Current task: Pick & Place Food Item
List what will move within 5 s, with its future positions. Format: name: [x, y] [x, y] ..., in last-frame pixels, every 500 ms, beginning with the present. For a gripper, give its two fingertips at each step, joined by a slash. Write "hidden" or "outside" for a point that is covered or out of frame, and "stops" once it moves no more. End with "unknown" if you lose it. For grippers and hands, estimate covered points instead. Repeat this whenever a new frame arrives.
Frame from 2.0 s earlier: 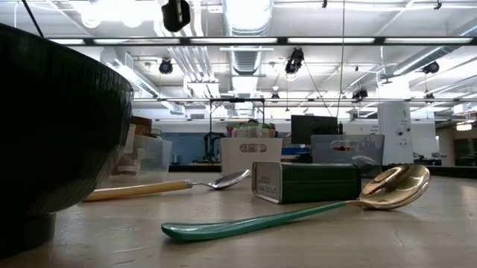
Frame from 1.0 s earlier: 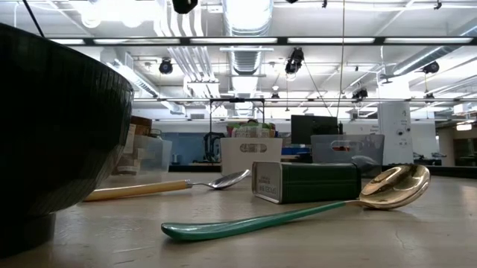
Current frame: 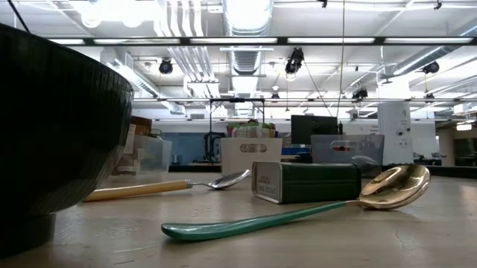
robot's right gripper: outside outside outside outside outside [368, 2]/[365, 1] [362, 50]/[360, 49] [357, 55]/[354, 54] [354, 85]/[351, 84] [346, 130]/[344, 130] [338, 142]/[336, 142]

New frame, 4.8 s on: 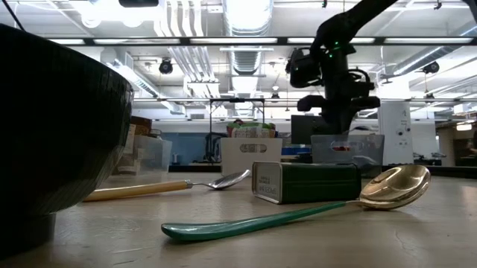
robot's right gripper: [343, 139]/[341, 139] [339, 143]/[337, 143] [341, 143]/[334, 143] [342, 141]/[334, 140] [315, 20]/[313, 23] outside outside outside outside [221, 16]/[221, 16] [282, 23]/[283, 24]

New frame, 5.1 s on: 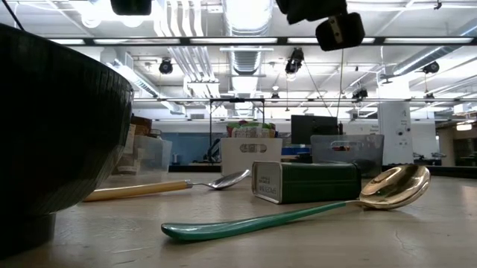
robot's left gripper: outside outside [142, 2]/outside [136, 22]/outside [136, 22]/outside [141, 28]/outside stops
robot's right gripper: [292, 21]/[292, 22] outside/[311, 25] [339, 12]/[308, 42] [334, 33]/[303, 56] [333, 58]/[299, 76] [339, 105]/[299, 115] [301, 118]/[277, 125] [278, 63]/[258, 81] [299, 42]/[271, 82] [277, 61]/[261, 89] [293, 106]/[264, 117]

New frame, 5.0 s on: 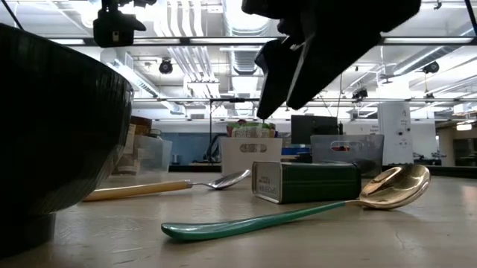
green rectangular tin: [306, 182] [306, 182] [306, 182] [306, 182] [303, 182] [299, 129] [276, 57] [251, 1] [245, 0] [241, 0] hidden
robot's left gripper: [144, 30]/outside [144, 31]/outside [144, 31]/outside [144, 31]/outside [144, 31]/outside [142, 30]/outside [174, 22]/outside outside outside outside outside
robot's right gripper: [293, 106]/[264, 117] [330, 162]/[291, 157] [354, 184]/[306, 173] [351, 188]/[300, 174] [339, 185]/[304, 176] [345, 172]/[309, 165] [302, 40]/[271, 47] [272, 1]/[250, 7] [262, 1]/[242, 3] outside outside

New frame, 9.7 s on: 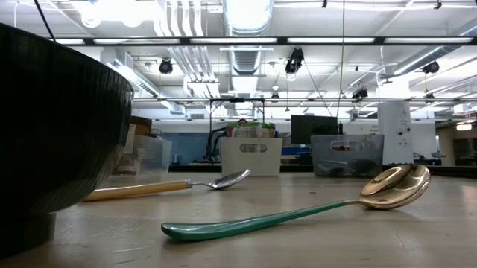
green rectangular tin: hidden hidden [136, 96] [134, 107] [133, 120] [136, 124] stops
robot's left gripper: outside outside [136, 72]/[143, 69] [128, 114]/[136, 112] [124, 132]/[133, 130] [121, 143]/[130, 141] [118, 147]/[129, 145] [120, 145]/[135, 142] [112, 138]/[132, 134] [98, 122]/[123, 117] [77, 71]/[80, 47]

